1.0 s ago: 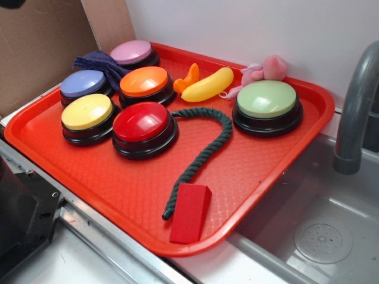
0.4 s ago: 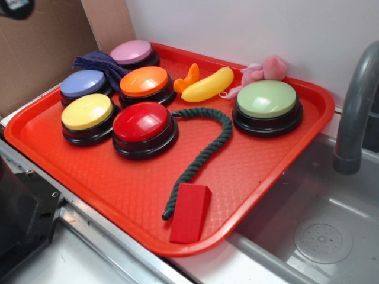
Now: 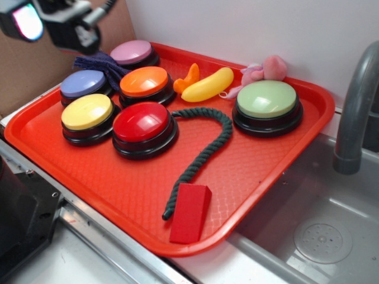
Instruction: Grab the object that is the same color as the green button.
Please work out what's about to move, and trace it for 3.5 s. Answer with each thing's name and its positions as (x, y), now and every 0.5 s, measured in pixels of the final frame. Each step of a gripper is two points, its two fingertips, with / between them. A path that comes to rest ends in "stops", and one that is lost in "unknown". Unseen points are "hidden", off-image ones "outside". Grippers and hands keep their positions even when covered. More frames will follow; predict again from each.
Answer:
dark green rope: (206, 152) (206, 152) (206, 152) (206, 152) (203, 153) (197, 150) (187, 126) (152, 64)
robot's right gripper: (39, 41)/(84, 48) (117, 112)/(170, 116) (158, 155)/(210, 154) (170, 169)/(220, 167) (185, 174)/(214, 172) (182, 168)/(199, 168) (174, 125)/(188, 126) (116, 22)/(130, 22)

